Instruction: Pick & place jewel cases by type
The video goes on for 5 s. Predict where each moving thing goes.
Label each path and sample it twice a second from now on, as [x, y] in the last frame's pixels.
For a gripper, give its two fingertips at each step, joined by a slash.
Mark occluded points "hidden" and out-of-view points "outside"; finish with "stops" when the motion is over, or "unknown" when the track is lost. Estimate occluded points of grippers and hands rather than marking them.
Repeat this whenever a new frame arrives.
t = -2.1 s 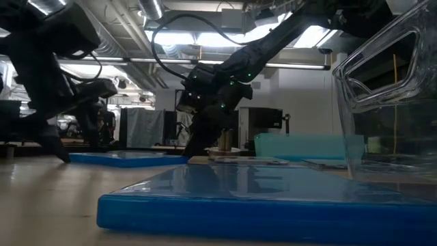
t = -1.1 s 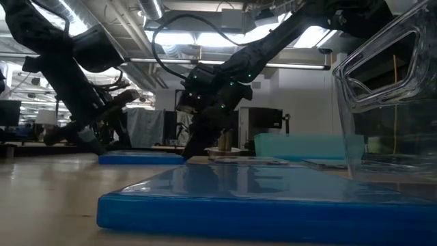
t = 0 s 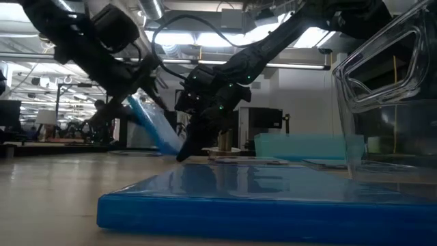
blue translucent disc case: [156, 126] [151, 134] [157, 117] [173, 56] [181, 8] hidden hidden hidden hidden hidden [183, 19]
robot's left gripper: [151, 128]/[166, 112] [143, 136]/[152, 128] [149, 117]/[150, 116] [163, 59]/[164, 58] [175, 7]/[174, 5] outside outside outside outside outside [158, 13]/[158, 11]
robot's right gripper: [178, 157]/[178, 157] [180, 158]/[180, 158] [187, 121]/[187, 121] [222, 50]/[222, 50] [246, 8]/[246, 8] outside outside outside outside outside outside/[250, 4]

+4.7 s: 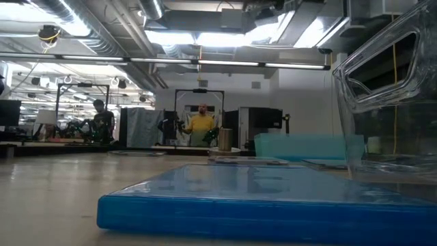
blue translucent disc case: hidden [187, 22] [201, 34] [200, 38] [201, 34] [217, 41] [275, 82] [290, 107] [299, 126] [304, 139] [308, 152]
robot's left gripper: outside [171, 27]/[171, 26] [182, 36]/[182, 34] [184, 37]/[184, 35] [182, 35]/[183, 33] [174, 25]/[174, 17] [152, 16]/[153, 5] [147, 28]/[149, 18] [150, 30]/[152, 21] stops
robot's right gripper: outside outside/[248, 13] [235, 10]/[233, 32] [218, 15]/[215, 36] [214, 24]/[214, 25] [226, 27]/[226, 28] [284, 65]/[284, 66] [292, 90]/[293, 90] [296, 113]/[297, 114] [294, 110]/[301, 116] [313, 86]/[321, 90]

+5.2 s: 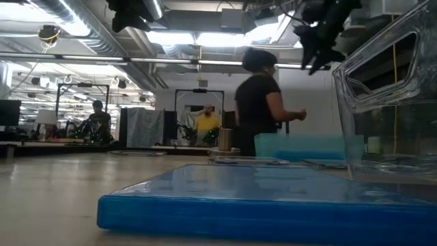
clear CD jewel case: [249, 161] [249, 161] [249, 161] [246, 161] [235, 160] [221, 160] [212, 159] [212, 159] [212, 156] [214, 147] [218, 138]
robot's left gripper: [150, 30]/[153, 22] [151, 72]/[155, 64] [159, 80]/[163, 72] [153, 95]/[158, 88] [145, 124]/[151, 116] [148, 136]/[159, 124] [171, 160]/[183, 145] [180, 163]/[194, 149] [189, 142]/[199, 127] [192, 126]/[201, 111] [199, 116]/[208, 100]
robot's right gripper: [298, 67]/[305, 72] [280, 99]/[282, 102] [282, 136]/[282, 136] [283, 164]/[284, 164] [267, 167]/[267, 167] [255, 166]/[255, 166] [250, 168]/[250, 169] stops

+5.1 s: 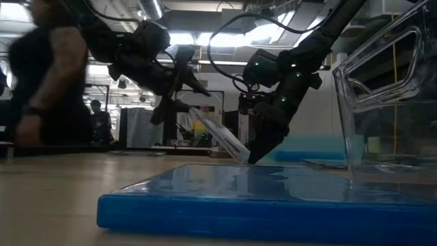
clear CD jewel case: [219, 135] [223, 132] [223, 131] [226, 128] [224, 131] [225, 129] [218, 132] [221, 131] [224, 130] [206, 151] [196, 158]
robot's left gripper: [202, 112]/[210, 96] [207, 105]/[214, 88] [206, 108]/[214, 91] [207, 109]/[216, 92] [203, 114]/[211, 101] [206, 105]/[213, 94] [193, 112]/[201, 103] [174, 138]/[186, 129] [180, 135]/[192, 127] [208, 101]/[219, 90] [167, 143]/[181, 138]

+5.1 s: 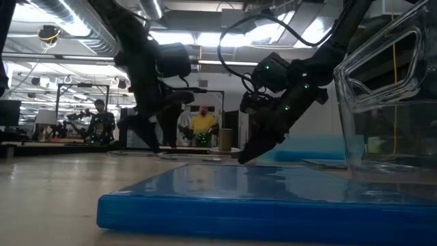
clear CD jewel case: [195, 158] [193, 157] [190, 157] [190, 158] [194, 150] [198, 141] [201, 132] [204, 128] [205, 131] [208, 134] [214, 135]
robot's left gripper: [159, 150]/[173, 145] [160, 145]/[173, 139] [154, 144]/[167, 139] [163, 160]/[176, 153] [174, 153]/[187, 144] [180, 124]/[191, 113] [198, 110]/[209, 96] [199, 124]/[212, 109] [194, 129]/[203, 120] [202, 137]/[205, 134] [200, 131]/[202, 129]
robot's right gripper: [243, 170]/[243, 170] [242, 167]/[242, 167] [233, 169]/[233, 169] [230, 170]/[231, 170] stops

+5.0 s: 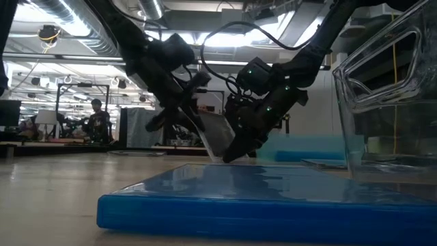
clear CD jewel case: [214, 135] [195, 98] [188, 36] hidden hidden hidden hidden hidden hidden [222, 2] [232, 6]
robot's left gripper: [200, 131]/[202, 129] [176, 93]/[178, 91] [168, 44]/[169, 42] outside outside outside outside outside outside [197, 9]/[198, 7] [213, 13]/[213, 10]
robot's right gripper: [228, 170]/[228, 170] [237, 141]/[237, 142] [244, 58]/[244, 58] outside outside outside outside [271, 3]/[271, 3] [274, 9]/[274, 9] outside outside/[251, 7]

